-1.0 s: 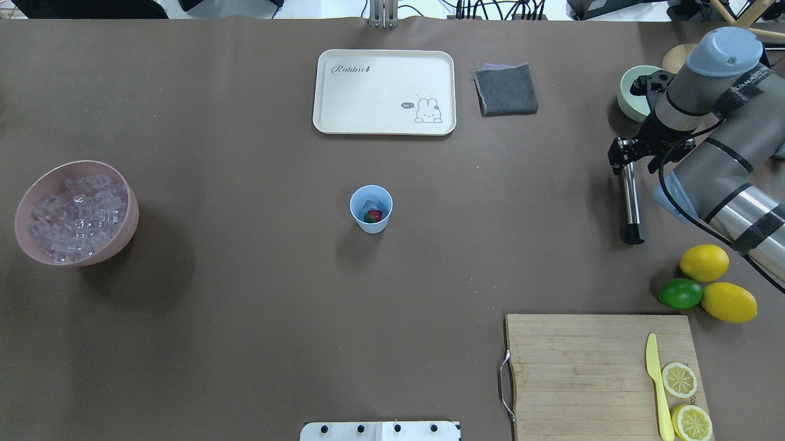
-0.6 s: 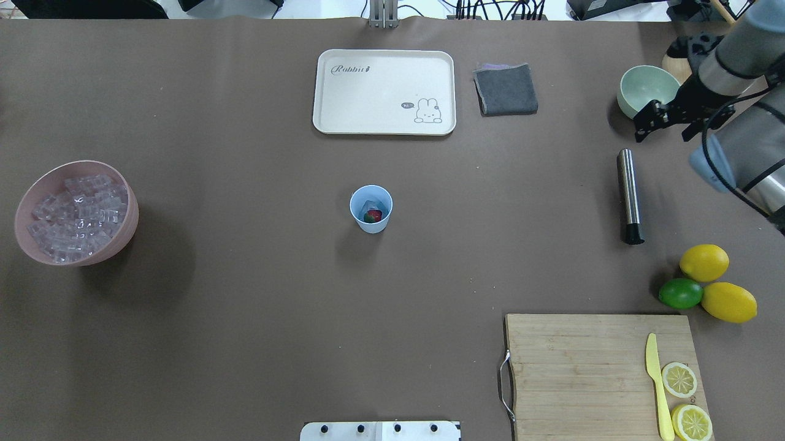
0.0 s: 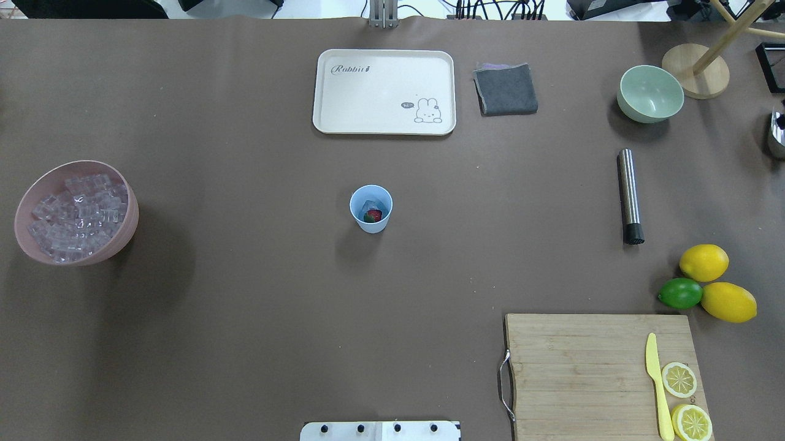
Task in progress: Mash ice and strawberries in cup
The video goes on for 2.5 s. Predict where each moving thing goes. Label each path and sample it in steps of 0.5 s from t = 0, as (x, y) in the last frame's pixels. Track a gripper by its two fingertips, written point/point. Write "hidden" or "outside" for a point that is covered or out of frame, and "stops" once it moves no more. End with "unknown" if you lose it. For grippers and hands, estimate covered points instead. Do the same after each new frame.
robot's right gripper: (747, 127)/outside outside outside outside stops

